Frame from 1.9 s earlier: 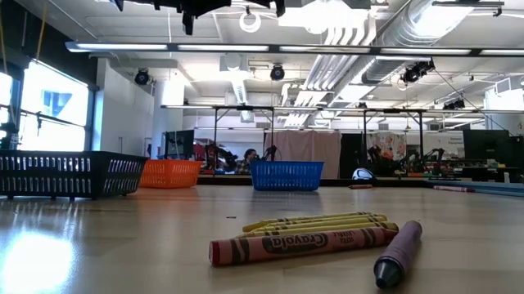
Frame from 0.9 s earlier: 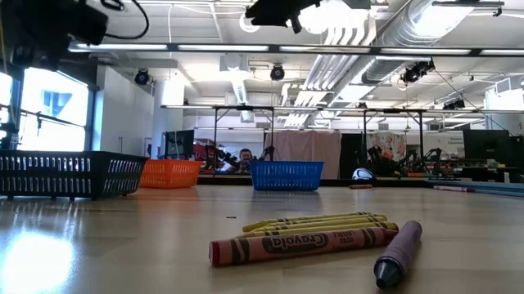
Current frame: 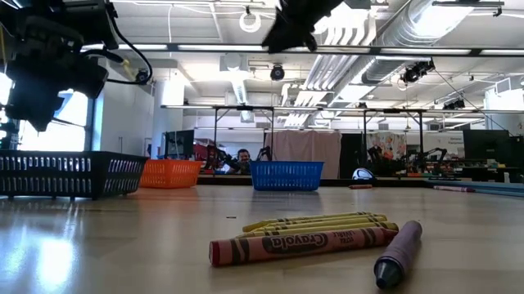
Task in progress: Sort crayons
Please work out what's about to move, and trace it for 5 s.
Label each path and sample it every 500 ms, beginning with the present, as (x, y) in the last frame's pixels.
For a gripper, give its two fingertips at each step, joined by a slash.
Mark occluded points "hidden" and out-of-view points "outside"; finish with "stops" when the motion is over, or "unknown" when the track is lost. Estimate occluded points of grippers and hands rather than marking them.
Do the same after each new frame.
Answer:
orange crayon: (360, 187) (360, 187) (360, 187) (360, 187) (360, 187) (362, 187) (357, 181) (315, 148) (273, 125) (273, 144) hidden
robot's left gripper: (44, 130)/(46, 124) (73, 122)/(74, 114) (109, 86)/(111, 76) (148, 50)/(150, 42) (152, 53)/(155, 46) (159, 55)/(161, 49) (161, 62)/(164, 56) (161, 63)/(164, 57) (159, 62)/(162, 56) (154, 56)/(156, 49) (152, 50)/(153, 42)
robot's right gripper: (265, 47)/(269, 52) (336, 98)/(341, 100) (355, 152)/(352, 150) (364, 182)/(358, 180) (362, 187)/(355, 185) (365, 195)/(360, 194) (365, 195)/(364, 194) (321, 147)/(321, 147) (257, 109)/(256, 109) (272, 152)/(272, 152) (300, 158)/(301, 158)

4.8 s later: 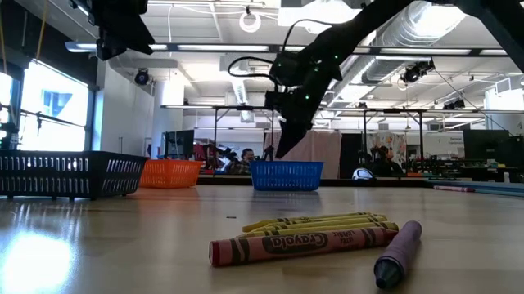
robot's left gripper: (153, 53)/(155, 46) (153, 49)/(155, 42) (158, 48)/(160, 41) (167, 48)/(170, 41) (173, 45)/(175, 39) (172, 50)/(174, 45) (171, 52)/(174, 47) (172, 51)/(174, 46) (170, 52)/(172, 47) (168, 54)/(171, 49) (164, 59)/(166, 54)
robot's right gripper: (278, 156)/(279, 156) (323, 149)/(325, 151) (359, 144)/(362, 145) (410, 170)/(415, 171) (418, 169)/(422, 169) (411, 160)/(416, 161) (396, 162)/(401, 162) (419, 162)/(424, 162) (429, 170)/(433, 169) (425, 174)/(429, 172) (432, 178)/(437, 177)

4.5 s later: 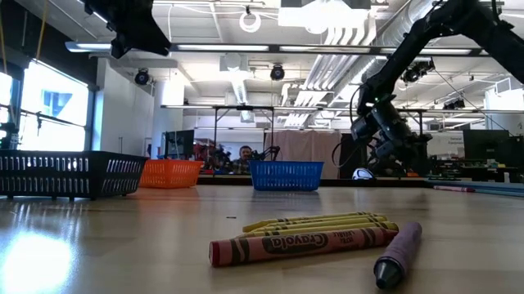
robot's right gripper: (425, 174)/(429, 172) (432, 178)/(437, 177) (426, 183)/(430, 182) (421, 185)/(426, 184) (424, 175)/(429, 175) (421, 181)/(425, 180) (417, 183)/(422, 182) (425, 186)/(430, 185) (433, 185)/(437, 184) (431, 186)/(435, 185) (419, 161)/(423, 161)

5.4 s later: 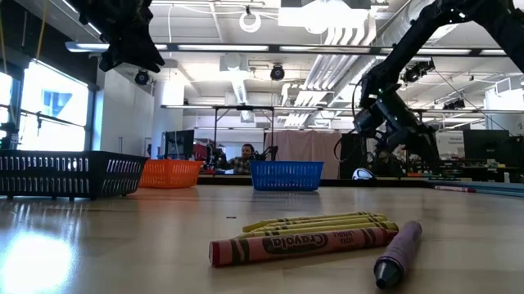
robot's left gripper: (160, 71)/(164, 66) (160, 71)/(164, 66) (177, 54)/(179, 49) (222, 53)/(224, 49) (255, 53)/(256, 48) (258, 36)/(259, 31) (259, 21)/(260, 15) (258, 23)/(259, 17) (255, 27)/(256, 22) (252, 31)/(253, 26) (252, 31)/(252, 26)
robot's right gripper: (437, 165)/(440, 164) (440, 176)/(444, 175) (415, 141)/(419, 140) (401, 72)/(408, 74) (425, 84)/(432, 83) (443, 136)/(445, 136) (454, 157)/(454, 157) (430, 153)/(430, 153) (439, 167)/(439, 167) (442, 176)/(442, 176) (438, 177)/(438, 177)

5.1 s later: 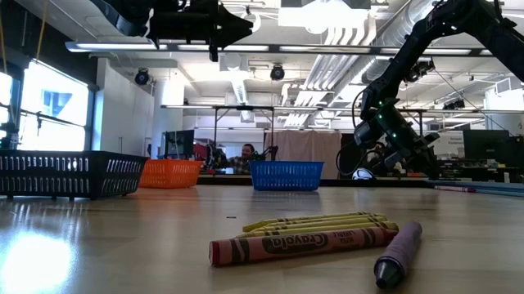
pink crayon: (455, 189) (455, 189) (458, 189) (458, 189) (462, 189) (440, 191) (418, 192) (394, 193) (370, 194) (355, 194) (348, 194)
robot's left gripper: (252, 31)/(252, 26) (252, 32)/(252, 27) (251, 44)/(252, 39) (251, 45)/(252, 39) (251, 44)/(252, 39) (247, 28)/(248, 22) (244, 23)/(245, 17) (242, 28)/(242, 22) (214, 14)/(214, 8) outside outside
robot's right gripper: (438, 177)/(438, 177) (429, 177)/(429, 177) (440, 186)/(440, 186) (441, 183)/(441, 183) (450, 184)/(450, 184) (439, 187)/(439, 187) (387, 155)/(387, 155) (346, 106)/(346, 106) (339, 88)/(339, 88) (352, 101)/(352, 101) (344, 146)/(354, 147)

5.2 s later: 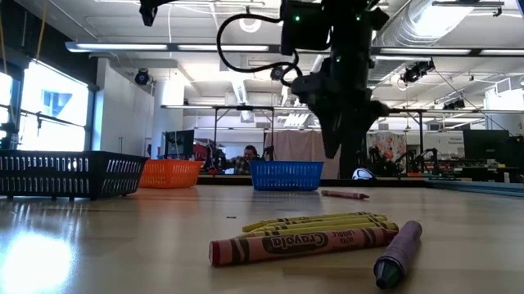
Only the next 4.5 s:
pink crayon: (345, 194) (345, 194) (345, 194) (317, 165) (283, 128) (279, 133) (288, 145) hidden hidden hidden
robot's left gripper: outside outside outside outside outside outside (188, 7)/(189, 0) (188, 7)/(189, 1) (187, 11)/(188, 5) (187, 12)/(188, 6)
robot's right gripper: (331, 158)/(345, 159) (327, 180)/(342, 182) (336, 198)/(349, 200) (340, 197)/(341, 198) (279, 133)/(281, 134) (270, 127)/(271, 127) (285, 146)/(286, 146) (284, 145)/(287, 146) (321, 77)/(326, 85) (466, 24)/(458, 36)

